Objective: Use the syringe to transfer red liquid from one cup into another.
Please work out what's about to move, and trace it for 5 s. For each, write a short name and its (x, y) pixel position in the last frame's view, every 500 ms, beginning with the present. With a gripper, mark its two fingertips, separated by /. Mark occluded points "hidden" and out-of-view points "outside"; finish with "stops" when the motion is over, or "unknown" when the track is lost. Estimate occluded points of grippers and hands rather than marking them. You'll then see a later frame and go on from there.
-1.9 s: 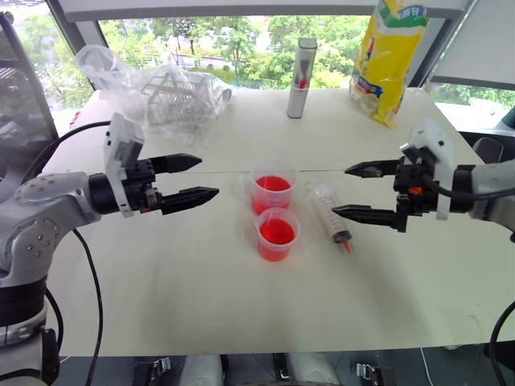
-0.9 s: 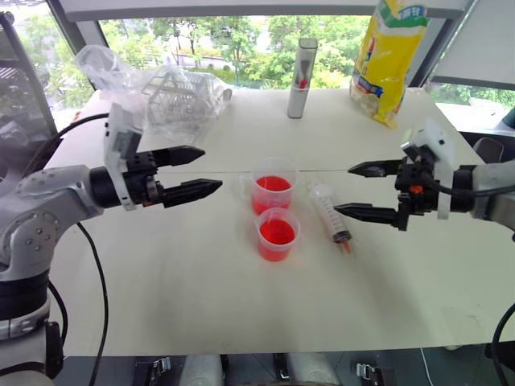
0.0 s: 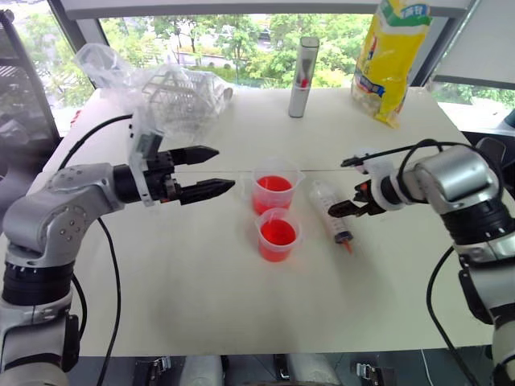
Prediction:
clear plastic syringe: (330, 213) (330, 213) (319, 151) (307, 90) (294, 100) (283, 125) (272, 150) (269, 156) stops
left gripper: (220, 152)/(236, 183) (218, 159)/(235, 188) (223, 132)/(240, 163) (228, 105)/(246, 137) (234, 96)/(251, 127) (243, 92)/(258, 123) (251, 88)/(265, 119) (258, 93)/(267, 118) (264, 103)/(268, 119) (270, 114)/(269, 120) (271, 113)/(268, 117)
right gripper: (342, 198)/(327, 212) (332, 201)/(312, 217) (322, 143)/(300, 158) (313, 84)/(288, 98) (301, 96)/(276, 108) (289, 120)/(266, 131) (278, 145)/(257, 155) (275, 150)/(255, 161) stops

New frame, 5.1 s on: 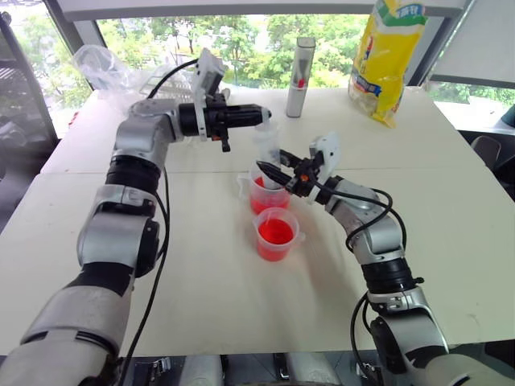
clear plastic syringe: (270, 154) (270, 151) (267, 150) (261, 152) (279, 125) (293, 103) (283, 157) (280, 162) (280, 164) (281, 165) (278, 172)
left gripper: (270, 113)/(268, 116) (269, 108)/(266, 111) (264, 101)/(266, 110) (247, 88)/(258, 114) (212, 98)/(229, 122) (224, 90)/(239, 116) (252, 86)/(259, 116) (269, 73)/(270, 104) (282, 90)/(283, 116) (286, 105)/(285, 114) (286, 119)/(285, 124)
right gripper: (274, 150)/(256, 162) (275, 150)/(257, 162) (273, 152)/(255, 165) (267, 152)/(250, 166) (285, 124)/(265, 136) (299, 113)/(269, 132) (290, 160)/(264, 179) (287, 163)/(263, 182) (287, 165)/(263, 184) (287, 166)/(263, 185) (286, 169)/(261, 188)

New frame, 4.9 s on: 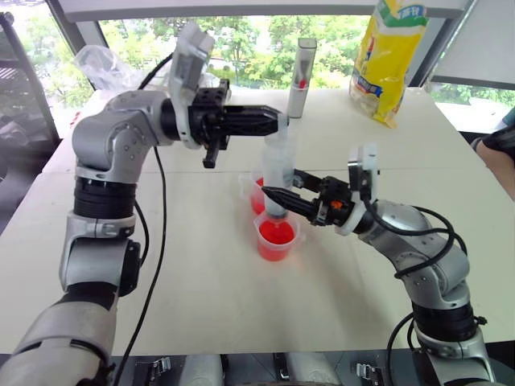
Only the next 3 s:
clear plastic syringe: (278, 171) (278, 177) (282, 170) (282, 163) (301, 131) (320, 177) (332, 216)
left gripper: (286, 117)/(285, 122) (286, 126)/(284, 131) (290, 116)/(291, 133) (243, 96)/(251, 125) (231, 133)/(240, 163) (229, 155)/(240, 185) (228, 166)/(241, 197)
right gripper: (286, 169)/(261, 187) (286, 170)/(261, 190) (291, 164)/(266, 183) (290, 157)/(266, 175) (308, 123)/(284, 139) (324, 165)/(306, 178) (334, 203)/(319, 216)

